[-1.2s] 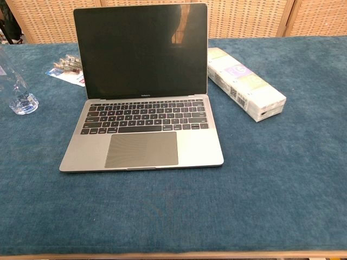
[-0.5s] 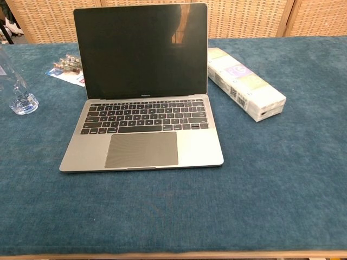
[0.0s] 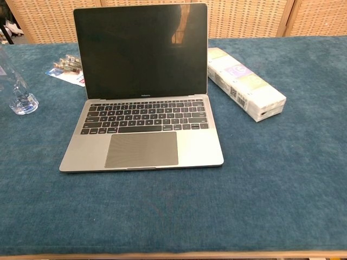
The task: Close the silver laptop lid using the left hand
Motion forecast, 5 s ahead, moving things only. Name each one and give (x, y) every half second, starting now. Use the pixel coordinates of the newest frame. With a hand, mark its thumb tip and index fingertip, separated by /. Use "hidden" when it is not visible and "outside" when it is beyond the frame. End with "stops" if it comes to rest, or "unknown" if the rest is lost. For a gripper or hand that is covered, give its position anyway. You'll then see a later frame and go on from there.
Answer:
silver laptop: (143, 91) (143, 91) (143, 91) (143, 91) (142, 90) (140, 89) (141, 93) (140, 107) (141, 131) (142, 136) (143, 136)
five-fingered robot hand: outside outside outside (153, 0)/(145, 17) (152, 0)/(143, 16) (152, 0)/(141, 16) (159, 4)/(145, 30) (168, 27)/(144, 63) (170, 58)/(143, 96) (173, 87)/(143, 125) (173, 82)/(151, 120)

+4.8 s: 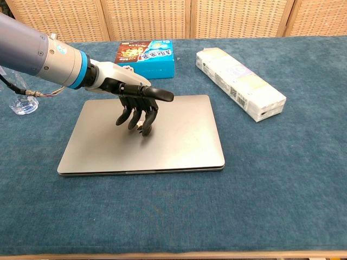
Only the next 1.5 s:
five-fingered robot hand: (173, 98)/(144, 135) (172, 58)/(163, 97) (122, 38)/(136, 1) outside

